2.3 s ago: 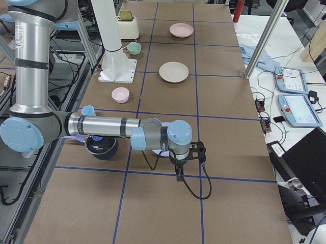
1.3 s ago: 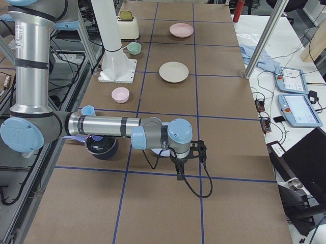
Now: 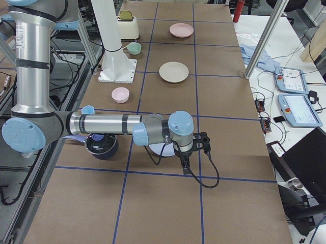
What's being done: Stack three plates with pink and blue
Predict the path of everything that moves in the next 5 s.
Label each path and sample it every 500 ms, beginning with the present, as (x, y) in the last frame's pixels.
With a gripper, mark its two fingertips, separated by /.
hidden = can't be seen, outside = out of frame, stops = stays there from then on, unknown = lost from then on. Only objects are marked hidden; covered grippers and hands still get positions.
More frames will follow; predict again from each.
pink plate: (181, 30) (181, 30) (181, 30) (181, 30) (181, 31) (181, 32) (182, 36) (180, 48) (178, 60) (174, 66) (173, 70)
robot's left gripper: outside/(193, 3) (191, 16)/(186, 19) (185, 22)/(182, 25) (183, 27)/(180, 30) (182, 30)/(182, 30) (183, 30)/(183, 30) (187, 29)/(187, 29) (188, 43)/(187, 43) (180, 57)/(180, 57) (175, 62)/(175, 62) (174, 63)/(174, 63)

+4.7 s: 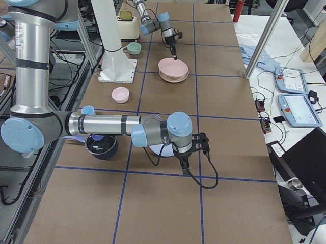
blue plate: (167, 139) (167, 139) (167, 139) (167, 139) (167, 139) (167, 139) (167, 138) (167, 137) (176, 124) (181, 107) (180, 92)
robot's left gripper: (175, 62)/(175, 62) (174, 63)/(174, 64) (180, 52)/(177, 55) (192, 28)/(186, 32) (197, 11)/(191, 16) stops
robot's right gripper: (182, 154)/(186, 171) (183, 154)/(186, 171) (183, 149)/(186, 166) (179, 142)/(182, 159) (172, 143)/(171, 158) (169, 147)/(168, 161) (166, 151)/(165, 159) (164, 154)/(164, 156) (173, 142)/(173, 142) (188, 113)/(188, 113) (185, 83)/(185, 83)

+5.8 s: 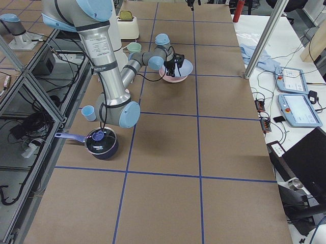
robot's left gripper: (197, 9)/(190, 14) (197, 10)/(190, 14) (196, 10)/(190, 15) (194, 10)/(188, 15) (192, 7)/(187, 12) (186, 5)/(182, 9) outside/(181, 1) stops
robot's right gripper: (173, 77)/(173, 77) (171, 77)/(171, 77) (174, 73)/(172, 78) (186, 70)/(183, 80) (203, 88)/(204, 100) (209, 129)/(216, 144) (190, 161)/(194, 180) (180, 172)/(183, 191) (181, 172)/(182, 191) (177, 175)/(178, 194) (176, 175)/(176, 194)

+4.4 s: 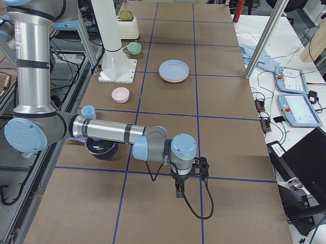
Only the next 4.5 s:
robot's right gripper: (178, 174)/(179, 193) (176, 176)/(176, 195) (177, 171)/(177, 191) (180, 163)/(181, 182) (181, 154)/(183, 172) (181, 152)/(182, 170) stops

